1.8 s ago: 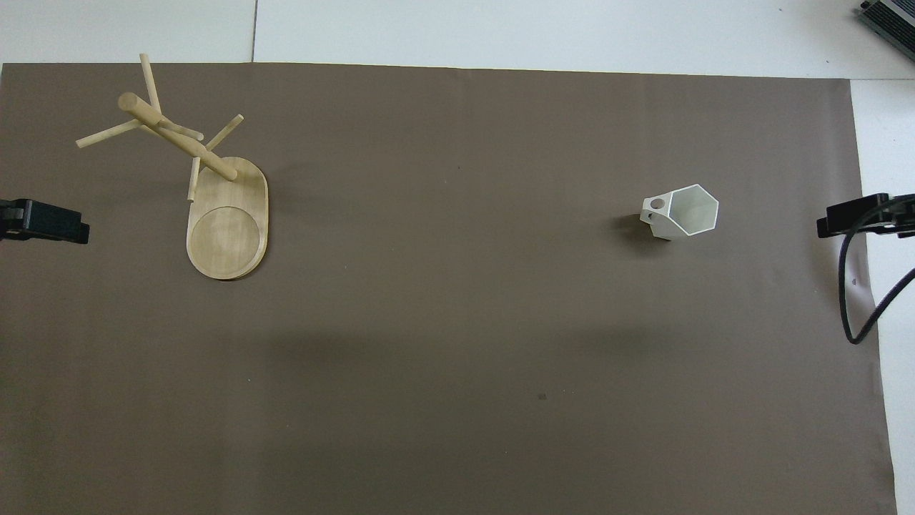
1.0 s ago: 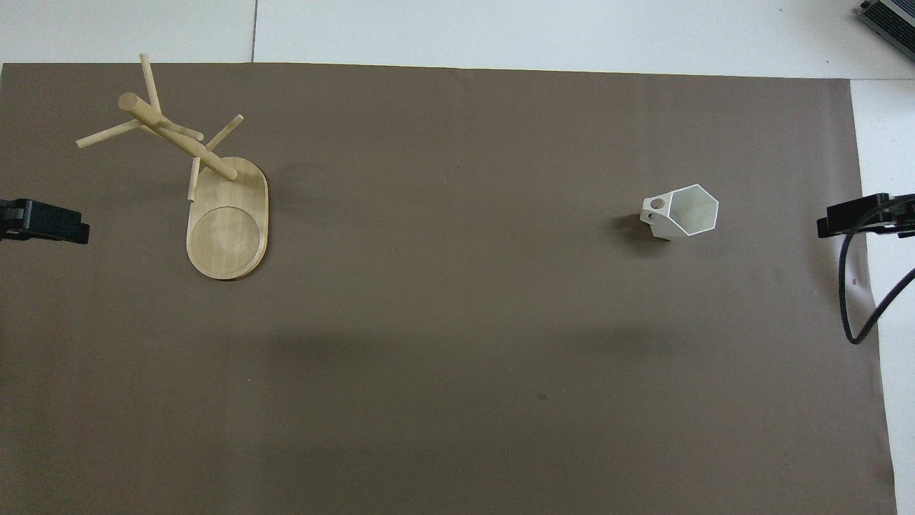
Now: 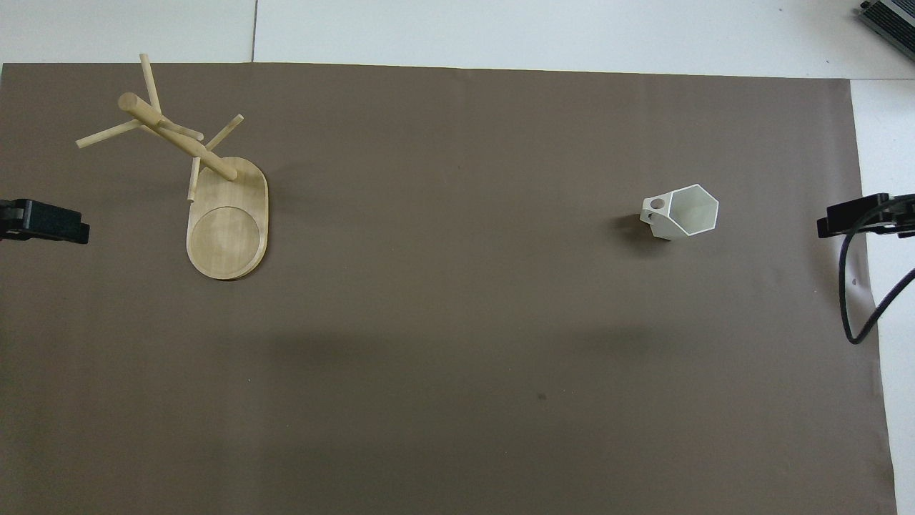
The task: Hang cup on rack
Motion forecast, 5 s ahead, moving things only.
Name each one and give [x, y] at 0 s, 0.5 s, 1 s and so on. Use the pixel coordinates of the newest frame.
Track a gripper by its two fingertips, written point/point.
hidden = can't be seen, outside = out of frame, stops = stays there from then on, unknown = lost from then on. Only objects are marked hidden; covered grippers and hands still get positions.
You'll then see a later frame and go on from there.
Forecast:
robot's right gripper: [899, 229]/[824, 229] [899, 229]/[824, 229] [899, 229]/[824, 229] [897, 226]/[822, 226] [879, 216]/[807, 216] [814, 199]/[753, 199] [782, 190]/[726, 190] [767, 203]/[714, 196] [750, 207]/[699, 197] [744, 212]/[694, 200] [730, 212]/[692, 204]

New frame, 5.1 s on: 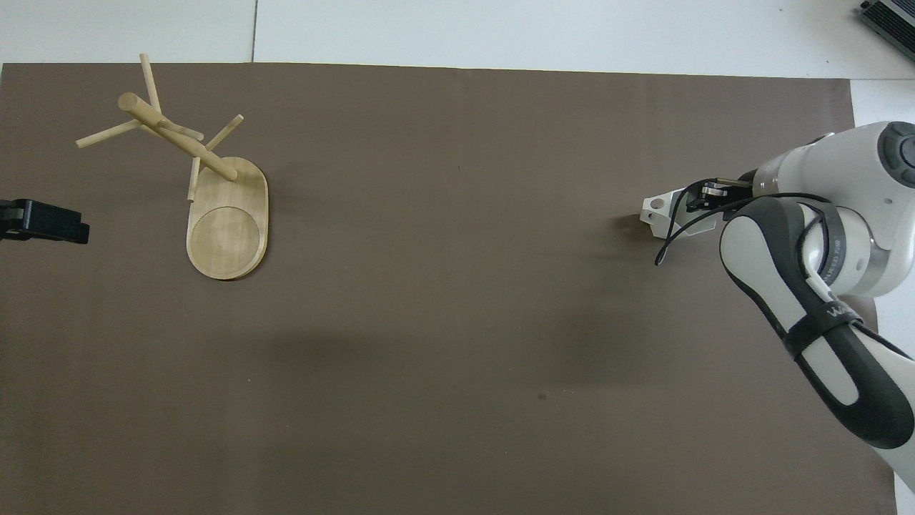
white hexagonal cup: [681, 212] [679, 212] [671, 210] [666, 210] [646, 208] [505, 179] [406, 167] [353, 174] [333, 205] [294, 216] [280, 215]
robot's left gripper: [76, 233]/outside [76, 233]/outside [77, 233]/outside [82, 234]/outside [81, 236]/outside [93, 259]/[12, 289] [155, 253]/[106, 324] [151, 225]/[135, 306] [191, 189]/[183, 265] [238, 189]/[229, 265] [242, 180]/[235, 258]
robot's right gripper: [722, 213]/[688, 205] [704, 214]/[681, 208] [696, 213]/[688, 211] [693, 212]/[690, 212] [646, 206]/[643, 206] [537, 185]/[535, 184] [412, 173]/[410, 171] [391, 194]/[388, 192] [369, 229]/[366, 229] [340, 217]/[337, 216] [328, 220]/[325, 219]

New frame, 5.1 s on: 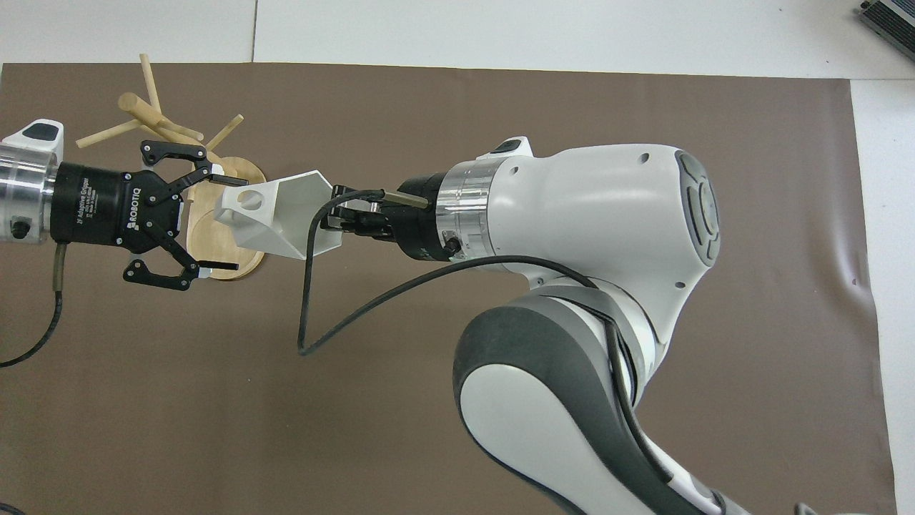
white hexagonal cup: [279, 216] [279, 216] [279, 216] [281, 213] [284, 208] [283, 220] [275, 224] [266, 201] [259, 185] [251, 177] [237, 164]
robot's left gripper: [241, 177]/[234, 256] [257, 175]/[250, 254] [262, 176]/[257, 250] [266, 186]/[261, 241] [267, 187]/[263, 242] [260, 200]/[255, 252] [240, 212]/[239, 259] [227, 200]/[240, 240] [221, 194]/[243, 227] [210, 190]/[236, 220] [201, 183]/[230, 209]
robot's right gripper: [328, 220]/[325, 219] [328, 220]/[325, 219] [328, 219]/[325, 219] [333, 212]/[330, 211] [345, 222]/[307, 210] [380, 215]/[316, 192] [478, 185]/[421, 159] [696, 182]/[632, 175] [824, 197]/[755, 191] [867, 201]/[799, 189] [875, 200]/[805, 187]

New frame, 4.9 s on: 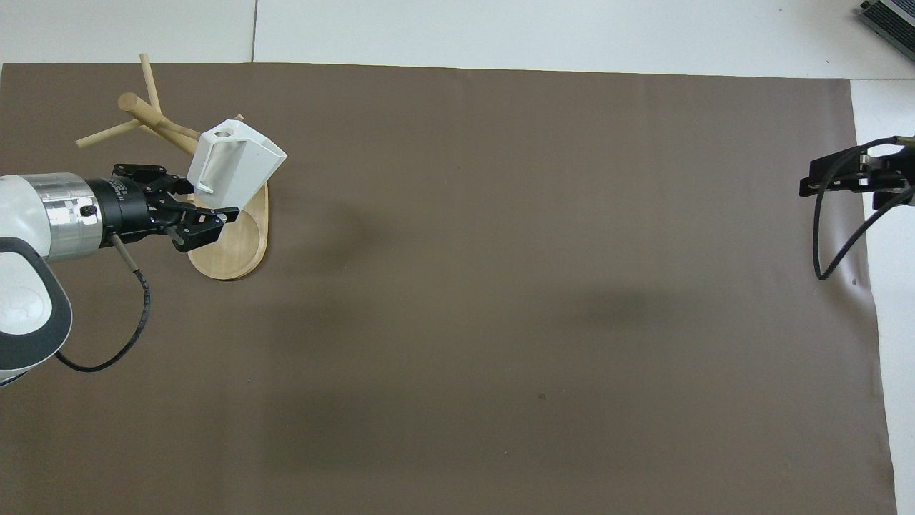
white hexagonal cup: [237, 164] [234, 162] [234, 162] [221, 154] [211, 148] [206, 147] stops
robot's left gripper: [201, 183]/[230, 209] [201, 183]/[231, 208] [197, 180]/[228, 203] [185, 175]/[217, 195] [182, 175]/[215, 191] [180, 175]/[213, 189] [155, 173]/[205, 192] [140, 196]/[189, 224] [87, 226]/[137, 268] [43, 213]/[74, 279] [34, 213]/[11, 286]

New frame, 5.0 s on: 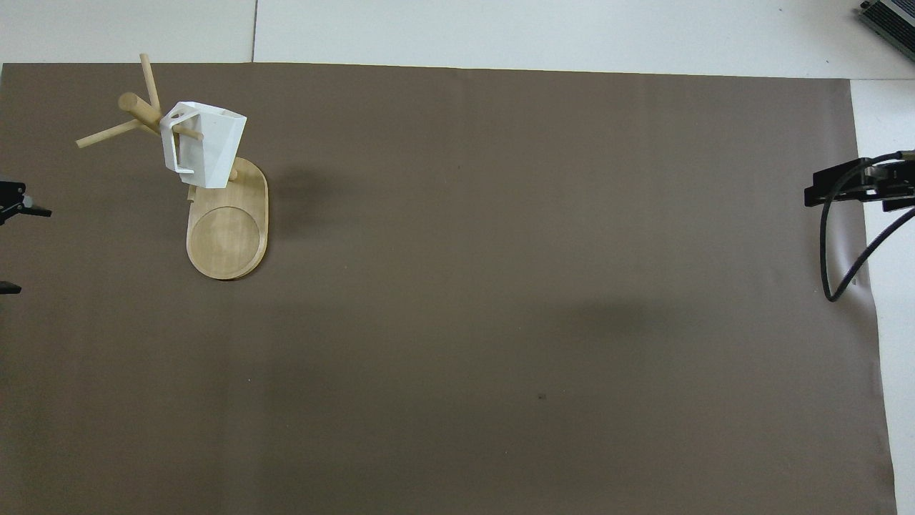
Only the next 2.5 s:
robot's left gripper: [33, 213]/[5, 284] [34, 211]/outside [86, 232]/outside [83, 240]/outside stops

